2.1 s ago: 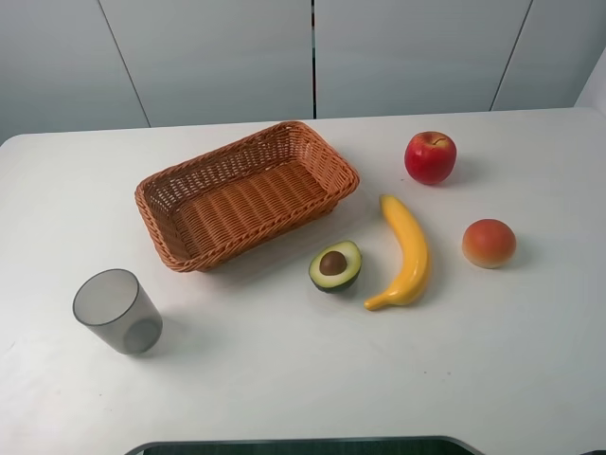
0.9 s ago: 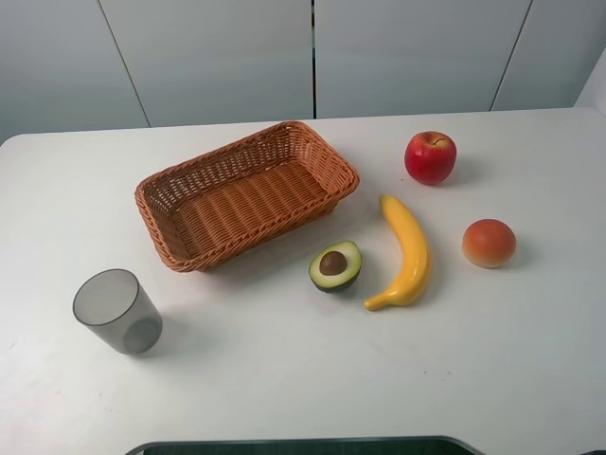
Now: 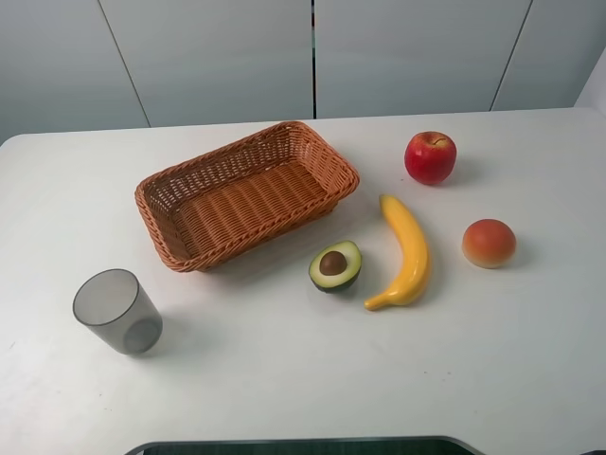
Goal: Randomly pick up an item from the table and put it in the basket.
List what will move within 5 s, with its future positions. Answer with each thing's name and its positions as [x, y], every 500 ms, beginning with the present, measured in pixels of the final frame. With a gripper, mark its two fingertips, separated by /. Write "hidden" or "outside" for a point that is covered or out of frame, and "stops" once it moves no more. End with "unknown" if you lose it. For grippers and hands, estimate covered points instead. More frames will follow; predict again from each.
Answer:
black robot gripper: outside outside outside [440, 227]/[535, 199] [342, 243]/[427, 221] [300, 249]/[379, 235] [297, 245]/[374, 234] [298, 250]/[371, 238] [300, 269]/[371, 255] [312, 278]/[367, 263] [317, 279]/[365, 264]

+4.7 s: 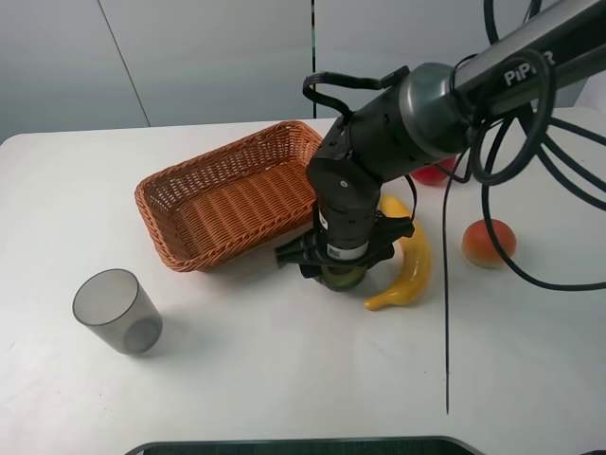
halved avocado with pit: [341, 266] [341, 265] [356, 258] [362, 240] [336, 199] [283, 154] [277, 176] [270, 178] [276, 190] [273, 191] [268, 190]
black robot gripper: [317, 279]/[365, 264] [317, 279]/[365, 264] [330, 273]/[380, 255] [335, 257]/[388, 237] [309, 215]/[363, 195] [259, 169]/[308, 150] [258, 191]/[299, 173] [246, 197]/[304, 168] [263, 166]/[329, 142] [391, 191]/[470, 181] [517, 192]/[565, 186]

